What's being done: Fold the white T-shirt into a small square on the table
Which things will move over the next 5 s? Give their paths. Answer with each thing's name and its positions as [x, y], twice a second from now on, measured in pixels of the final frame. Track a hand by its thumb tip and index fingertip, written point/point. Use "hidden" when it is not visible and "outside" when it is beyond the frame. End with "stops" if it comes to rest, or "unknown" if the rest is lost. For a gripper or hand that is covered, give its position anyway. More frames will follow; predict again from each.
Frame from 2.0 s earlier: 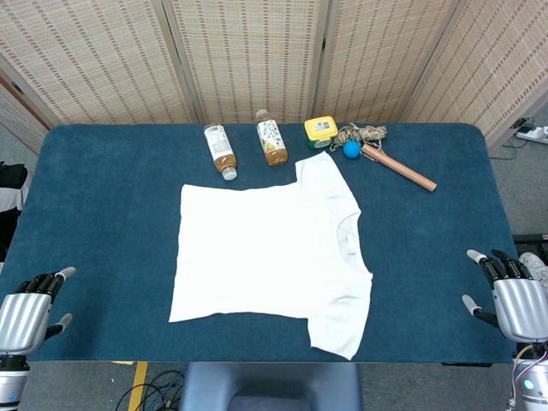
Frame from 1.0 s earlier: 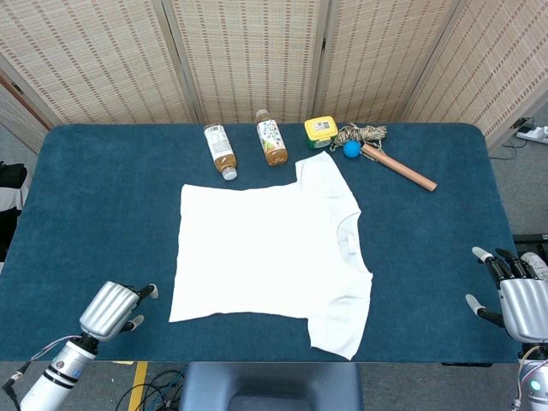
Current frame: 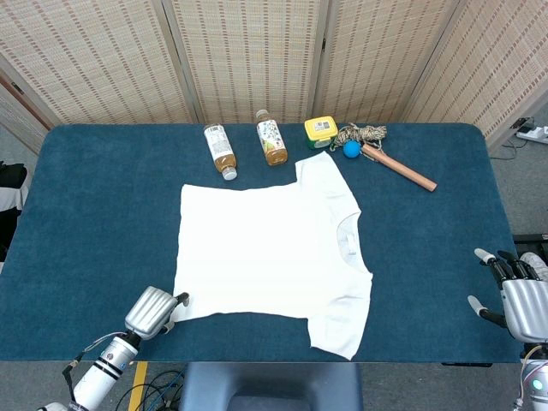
left hand: [172, 324]/[186, 303] [175, 323]/[188, 303] [181, 316]/[194, 298] [186, 309]/[194, 301] stops
right hand: [469, 297]/[476, 250] [470, 298]/[477, 252] [473, 300]/[480, 253] [470, 300]/[476, 253] [454, 297]/[456, 253] [405, 315]/[389, 277] [372, 330]/[360, 310] [371, 322]/[361, 304] [366, 320]/[356, 302] [360, 316]/[349, 301] [356, 313]/[348, 303]

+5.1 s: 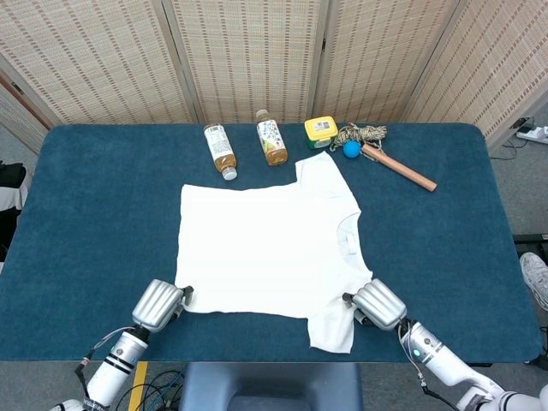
white T-shirt: [277, 253] [273, 255] [263, 276] [258, 299] [255, 318] [255, 325] [257, 313] [261, 301] [260, 297] stops
left hand: [183, 306]/[187, 302] [165, 309]/[170, 304] [131, 327]/[136, 321] [114, 354]/[120, 346] [106, 373]/[112, 366] [105, 381]/[111, 373] [121, 350]/[127, 343] [148, 308]/[154, 302] [160, 286]/[166, 280] [164, 276]/[169, 270] [165, 270]/[172, 261]
right hand: [355, 313]/[348, 303] [360, 323]/[351, 312] [373, 336]/[366, 325] [384, 354]/[377, 344] [396, 375]/[389, 364] [401, 380]/[394, 370] [394, 364]/[387, 353] [378, 339]/[371, 328] [362, 320]/[354, 309] [354, 311]/[346, 300] [349, 303]/[341, 293]

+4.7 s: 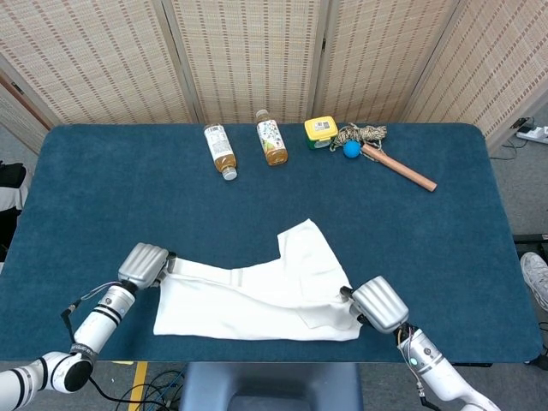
left hand: [164, 274]/[170, 268] [165, 268]/[174, 257] [162, 266]/[175, 233] [155, 265]/[167, 225] [152, 265]/[162, 224] [149, 265]/[158, 224] [145, 263]/[154, 221] [143, 263]/[151, 220] [141, 265]/[149, 222] [139, 267]/[146, 224] [136, 267]/[143, 224]
right hand: [352, 308]/[344, 298] [346, 300]/[339, 290] [342, 292]/[335, 281] [339, 277]/[333, 267] [337, 268]/[331, 258] [341, 263]/[331, 236] [343, 259]/[332, 227] [346, 275]/[336, 249] [347, 301]/[337, 284] [340, 296]/[333, 283] [334, 275]/[330, 265]

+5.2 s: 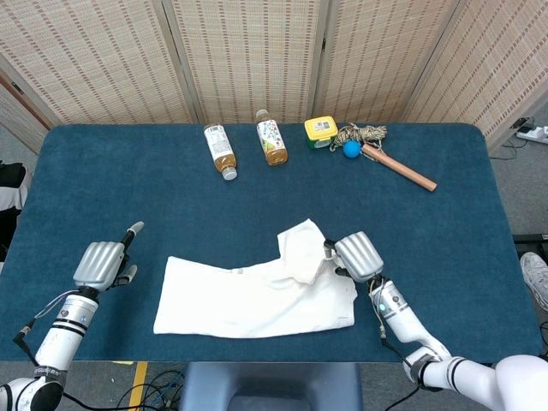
left hand: [135, 266]/[142, 223] [130, 269]/[136, 225] [128, 270]/[134, 227] [126, 271]/[132, 227] [125, 270]/[130, 226] [125, 270]/[131, 227] [127, 272]/[133, 229] [126, 273]/[132, 229] [128, 272]/[135, 229] stops
right hand: [332, 264]/[328, 253] [323, 250]/[319, 239] [316, 239]/[313, 228] [312, 233]/[310, 222] [311, 228]/[304, 206] [312, 230]/[303, 194] [317, 237]/[310, 210] [316, 236]/[312, 219] [315, 238]/[312, 226] [321, 248]/[316, 237] [329, 264]/[323, 254]

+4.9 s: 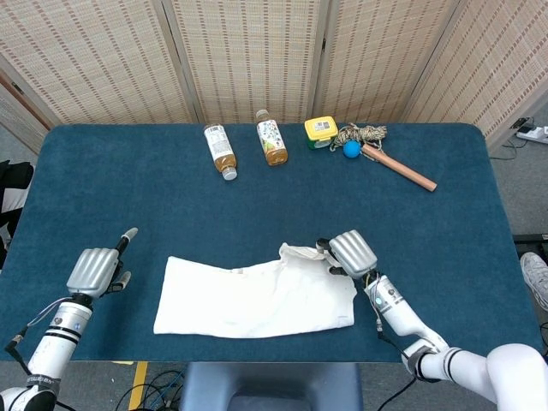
left hand: [129, 273]/[136, 229] [132, 274]/[140, 230] [132, 274]/[140, 231] [133, 274]/[148, 238] [139, 275]/[158, 253] [160, 287]/[177, 275] [160, 292]/[175, 281] [162, 295]/[178, 285] [169, 296]/[184, 287] [172, 295]/[188, 286] [174, 295]/[182, 291]
right hand: [326, 259]/[320, 250] [342, 280]/[335, 271] [347, 290]/[337, 282] [360, 275]/[347, 240] [379, 264]/[367, 211] [390, 268]/[382, 213] [392, 270]/[385, 215] [395, 269]/[389, 215] [399, 268]/[396, 213] [402, 265]/[400, 211] [402, 266]/[400, 211]

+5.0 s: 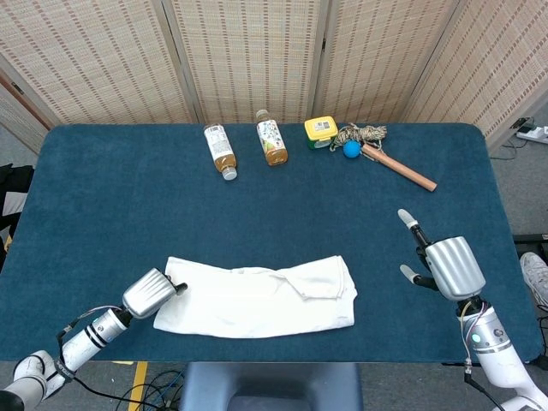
white T-shirt: [256, 300] [255, 299] [247, 298] [226, 296] [229, 297] [248, 297] [260, 298] [266, 298] stops
left hand: [174, 295]/[182, 291] [171, 295]/[177, 291] [154, 293]/[159, 289] [127, 290]/[133, 287] [139, 289]/[145, 286] [197, 289]/[204, 286] [249, 295]/[257, 291] [284, 300]/[291, 295] [298, 299]/[305, 294] [303, 298]/[310, 292] [308, 298]/[317, 287]
right hand: [402, 266]/[400, 211] [401, 267]/[398, 212] [397, 268]/[395, 213] [393, 267]/[389, 212] [398, 264]/[396, 208] [414, 263]/[418, 206] [426, 262]/[433, 206] [433, 262]/[441, 205] [437, 263]/[445, 207] [439, 264]/[448, 208] [441, 265]/[450, 208]

